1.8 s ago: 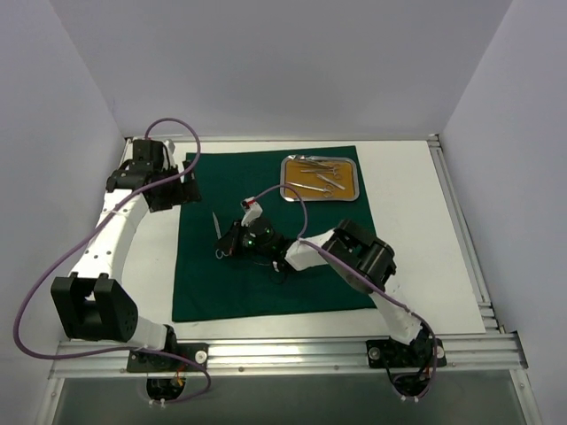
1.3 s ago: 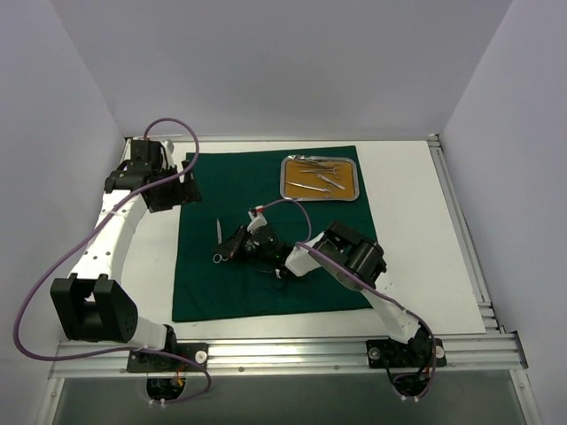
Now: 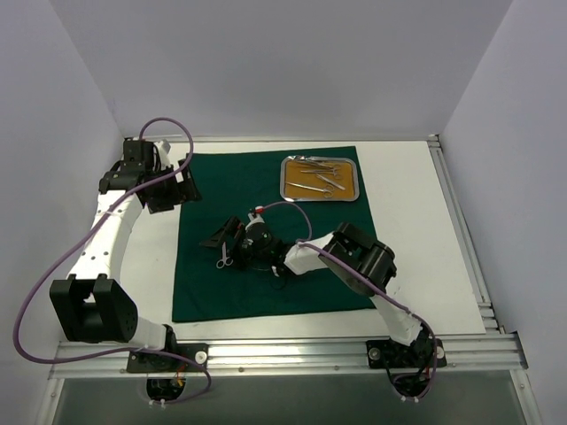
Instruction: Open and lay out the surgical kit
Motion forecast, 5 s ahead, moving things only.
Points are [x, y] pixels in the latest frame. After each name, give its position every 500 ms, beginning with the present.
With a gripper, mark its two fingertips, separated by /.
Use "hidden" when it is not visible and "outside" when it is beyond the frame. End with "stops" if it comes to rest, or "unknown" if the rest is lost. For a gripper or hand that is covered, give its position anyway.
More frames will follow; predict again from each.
steel tweezers: [330, 182] [330, 182] [330, 182] [330, 182] [330, 182] [330, 182] [330, 182] [330, 182] [330, 183] [331, 178] [308, 171]
left gripper: [200, 198]/[185, 202] [200, 198]/[185, 202] [202, 199]/[186, 203] [198, 197]/[182, 200] [194, 196]/[178, 197] [192, 199]/[177, 199] [191, 202]/[175, 200] [191, 203]/[175, 201] [190, 205]/[174, 202] [190, 205]/[174, 203] [206, 201]/[190, 199]
right gripper: [199, 244]/[227, 253] [199, 248]/[226, 251] [194, 253]/[222, 253] [219, 233]/[248, 229] [245, 212]/[275, 205] [294, 188]/[312, 188] [329, 172]/[338, 177] [328, 176]/[335, 179] [327, 179]/[333, 180] [328, 176]/[333, 177] [306, 170]/[310, 172]

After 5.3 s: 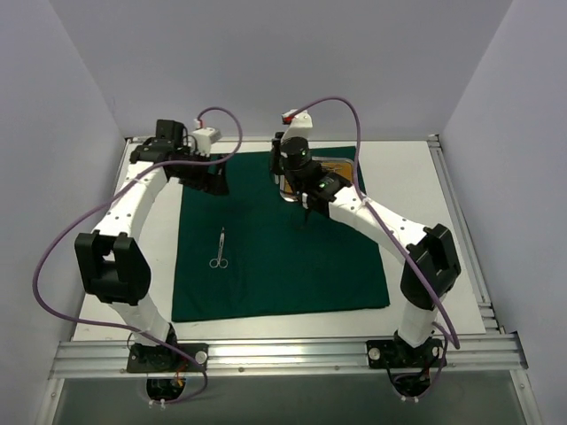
steel tweezers: [274, 170] [262, 177] [255, 178] [251, 179] [250, 181] [252, 182] [253, 183] [266, 185] [283, 195] [306, 219] [328, 243]
left gripper: [228, 194]/[212, 193] [253, 196]/[237, 198] [254, 191]/[239, 195] [253, 190]/[237, 195] [253, 192]/[242, 196] [256, 194]/[250, 196] [257, 194]/[252, 197] [252, 195]/[238, 199] [244, 195]/[223, 199] [233, 195]/[213, 198] [221, 194]/[204, 196]
right gripper: [272, 171]/[276, 173] [261, 181]/[265, 183] [253, 179]/[257, 181] [249, 179]/[253, 182] [249, 181]/[252, 184] [250, 184]/[254, 186] [250, 183]/[254, 186] [263, 182]/[266, 186] [281, 191]/[284, 194] [303, 217]/[307, 218] [325, 242]/[330, 242]

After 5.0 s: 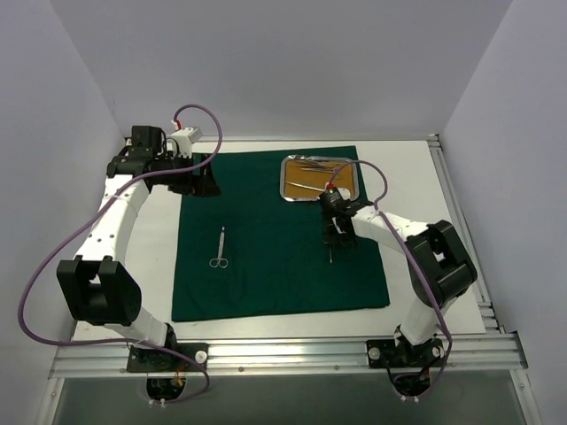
straight steel scissors: [312, 189] [312, 189] [312, 189] [312, 189] [312, 189] [312, 189] [312, 188] [312, 188] [316, 186] [322, 182] [325, 180]
right gripper: [327, 243]/[331, 243] [325, 245]/[333, 245] [324, 246]/[334, 246] [319, 201]/[332, 201] [321, 173]/[334, 172] [313, 182]/[323, 180] [308, 187]/[316, 184] [308, 188]/[315, 185] [312, 186]/[318, 183] [320, 182]/[325, 180] [324, 179]/[333, 176]

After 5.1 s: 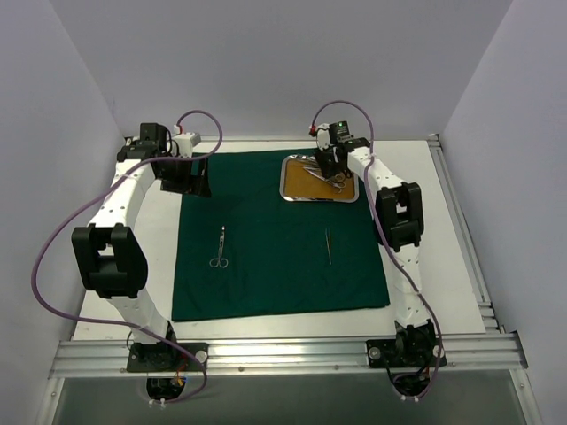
straight steel scissors: [326, 180] [324, 181] [322, 182] [321, 183] [319, 184] [319, 186] [319, 186] [319, 186] [320, 179] [298, 180] [261, 204]
right gripper: [325, 178]/[335, 174] [320, 179]/[328, 176] [319, 181]/[324, 178] [318, 182]/[323, 180] [316, 184]/[322, 182] [313, 187]/[322, 184] [316, 189]/[324, 185] [318, 189]/[324, 186] [319, 183]/[324, 181] [297, 184]/[302, 184] [259, 207]/[263, 210]

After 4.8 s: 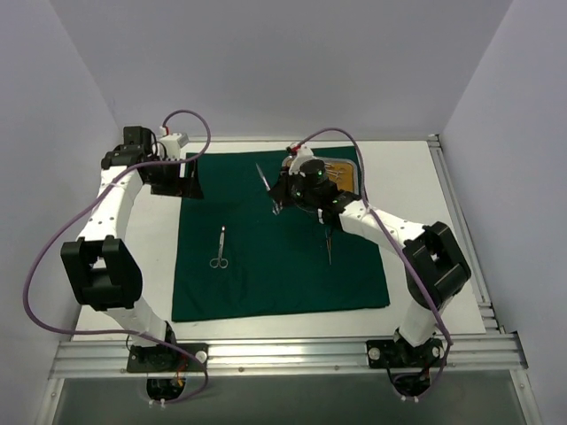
straight steel scissors: [270, 190] [249, 217] [238, 220] [237, 220] [233, 222] [233, 222] [232, 223] [235, 225] [239, 235] [243, 248] [244, 246]
left gripper: [203, 197]/[186, 197] [215, 212]/[199, 213] [236, 218]/[226, 222] [237, 213]/[232, 216] [237, 211]/[233, 213] [236, 211]/[233, 214] [235, 212]/[231, 214] [236, 211]/[227, 213] [231, 209]/[214, 211] [213, 202]/[197, 204] [213, 202]/[197, 204]
right gripper: [268, 193]/[273, 196] [248, 219]/[251, 222] [237, 221]/[240, 225] [236, 222]/[239, 225] [233, 225]/[238, 229] [231, 223]/[238, 230] [229, 226]/[236, 231] [233, 231]/[238, 233] [237, 242]/[242, 243] [242, 253]/[247, 253] [242, 252]/[247, 252]

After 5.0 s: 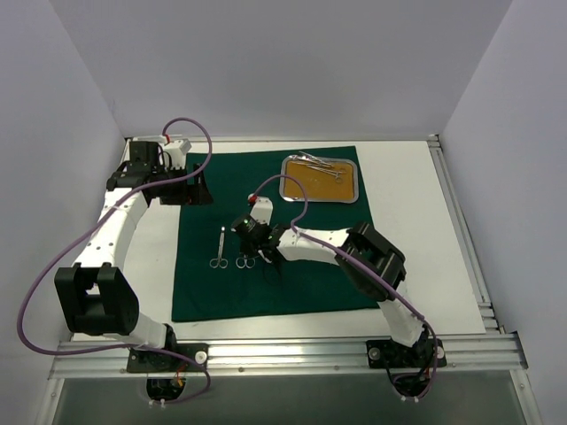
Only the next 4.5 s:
left gripper: [213, 202]/[197, 204] [212, 202]/[196, 204] [212, 202]/[196, 204] [213, 203]/[197, 205] [212, 203]/[196, 204] [206, 201]/[190, 203] [198, 197]/[182, 198] stops
right gripper: [242, 251]/[247, 252] [244, 251]/[249, 252] [248, 252]/[253, 253] [252, 251]/[258, 251] [251, 250]/[259, 251] [260, 233]/[273, 235] [306, 171]/[320, 171] [315, 163]/[328, 163] [316, 166]/[328, 166] [317, 169]/[327, 169]

